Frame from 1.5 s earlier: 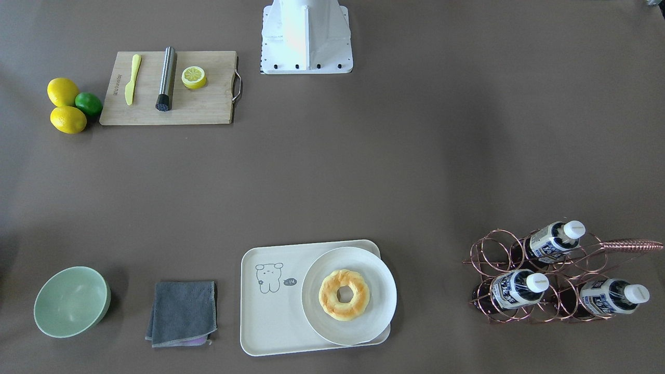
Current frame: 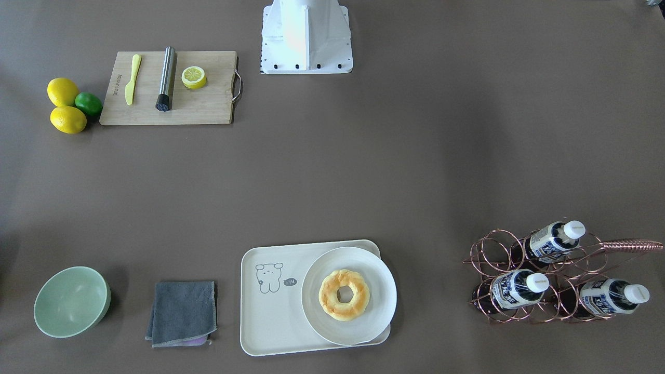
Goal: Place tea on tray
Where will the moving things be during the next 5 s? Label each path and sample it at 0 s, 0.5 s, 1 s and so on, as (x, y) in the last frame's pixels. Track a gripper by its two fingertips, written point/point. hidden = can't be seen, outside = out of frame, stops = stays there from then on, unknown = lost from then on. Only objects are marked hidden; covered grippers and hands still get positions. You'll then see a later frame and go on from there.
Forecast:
robot's left gripper: outside outside outside outside outside outside outside outside outside/(642, 140) (644, 166)/(593, 153) (596, 191)/(548, 187)

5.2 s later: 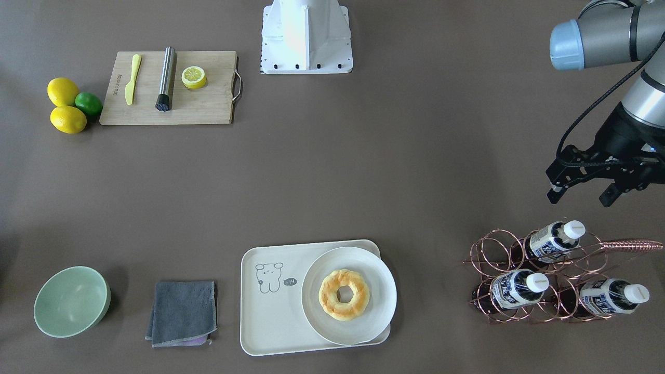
tea bottle with white cap: (548, 244) (548, 244) (548, 244) (548, 244) (548, 244) (549, 244) (553, 244) (560, 241) (573, 232) (560, 208) (537, 179)
robot's left gripper: (600, 203)/(552, 199) (609, 219)/(561, 216) (608, 224)/(561, 222) (601, 234)/(557, 230) (592, 236)/(557, 232) (586, 235)/(560, 233) (581, 235)/(565, 233) (597, 232)/(580, 231) (619, 216)/(600, 215) (653, 188)/(632, 187) (641, 151)/(621, 150)

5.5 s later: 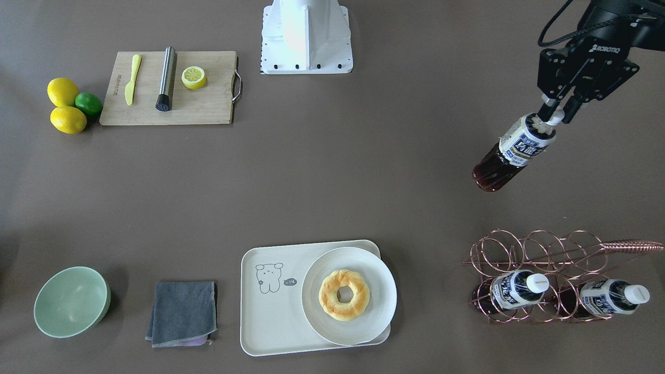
tea bottle with white cap: (516, 152) (446, 147) (386, 143) (345, 139) (313, 136) stops
robot's left gripper: (561, 122)/(543, 120) (483, 113)/(465, 113) (401, 119)/(384, 119) (340, 115)/(323, 115) (322, 109)/(306, 108) (319, 109)/(303, 109) (317, 110)/(302, 109) (315, 112)/(300, 111) (318, 113)/(295, 112) (328, 108)/(286, 106) (357, 126)/(311, 123)

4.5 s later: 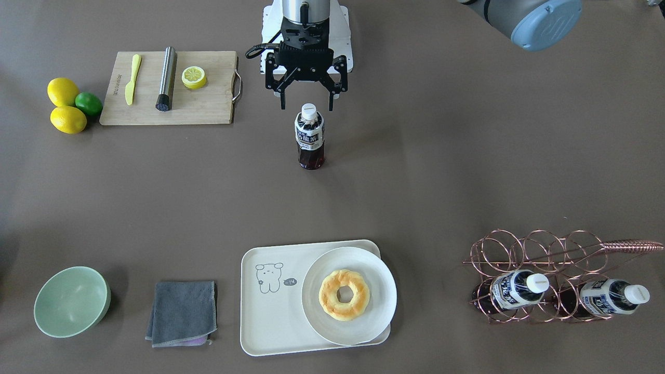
robot's left gripper: (329, 108)/(286, 106) (362, 128)/(315, 126) (430, 155)/(384, 153) (483, 174)/(436, 176) (556, 169)/(510, 173) (646, 161)/(598, 162) outside outside outside outside outside
robot's right gripper: outside outside outside outside outside outside outside (93, 202)/(41, 210) (196, 155)/(146, 160) (261, 119)/(214, 122) (282, 110)/(237, 113)

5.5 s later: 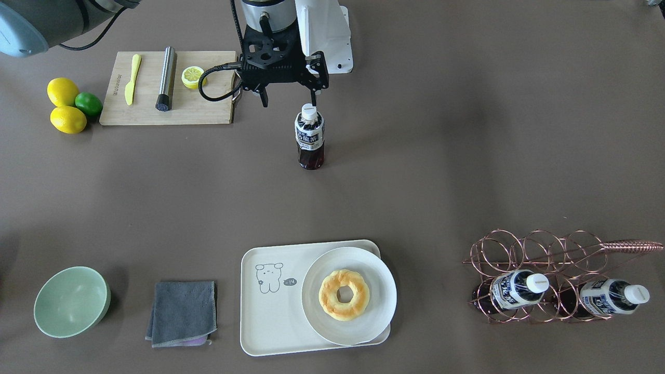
tea bottle with white cap: (310, 137) (310, 137) (310, 137) (310, 137) (310, 137) (310, 137) (309, 138) (299, 157) (283, 186) (271, 221) (264, 264)
robot's right gripper: (313, 104)/(268, 105) (321, 107)/(280, 108) (320, 110)/(284, 111) (320, 111)/(285, 111) (318, 113)/(287, 113) (317, 115)/(291, 115) (314, 117)/(298, 117) (313, 121)/(296, 122) (293, 145)/(274, 146) (263, 211)/(242, 211) (257, 265)/(236, 266)

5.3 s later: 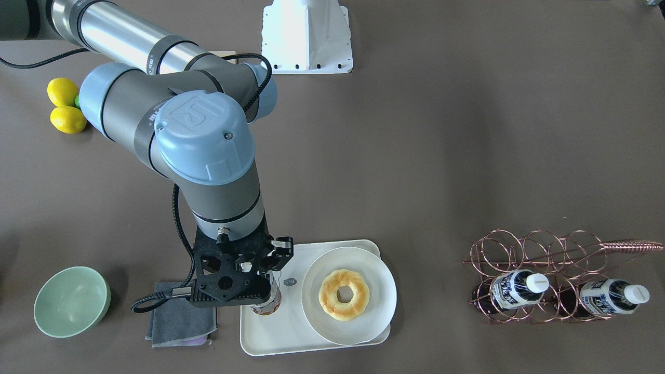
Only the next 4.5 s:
robot's right gripper: (262, 277)/(241, 278) (262, 278)/(242, 279) (262, 276)/(241, 278) (277, 268)/(223, 272) (270, 222)/(211, 225) (184, 177)/(126, 180) (66, 186)/(4, 190) outside outside outside

